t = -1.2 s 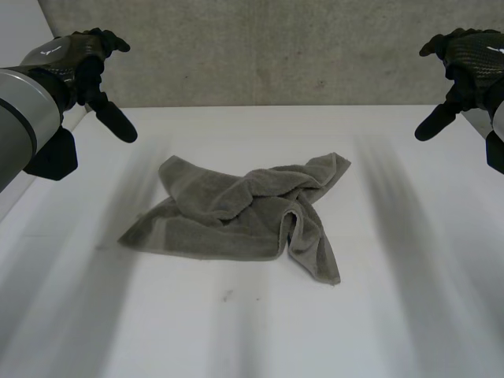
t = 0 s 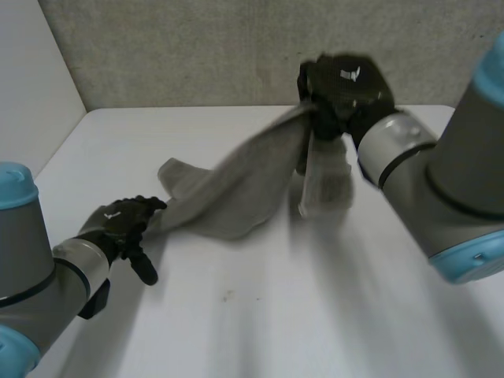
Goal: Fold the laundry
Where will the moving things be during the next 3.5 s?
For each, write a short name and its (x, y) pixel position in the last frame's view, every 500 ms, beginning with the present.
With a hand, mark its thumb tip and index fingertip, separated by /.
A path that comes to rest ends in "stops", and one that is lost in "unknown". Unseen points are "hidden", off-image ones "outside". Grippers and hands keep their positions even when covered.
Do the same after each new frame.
gray towel: (252, 180) (265, 177) (278, 174) (265, 214) (250, 167) (247, 111) (277, 193) (280, 202)
left robot hand: (152, 280)/(165, 206) (165, 249)/(173, 194) (178, 217)/(182, 183) (138, 179)/(147, 161) (144, 135)/(149, 116) (122, 140)/(128, 120) (115, 195)/(120, 176) (110, 198)/(116, 179)
right robot hand: (320, 130)/(306, 104) (334, 115)/(319, 87) (348, 99)/(331, 70) (373, 197)/(353, 175) (354, 158)/(344, 139) (359, 157)/(338, 131) (369, 249)/(357, 208) (395, 277)/(381, 230)

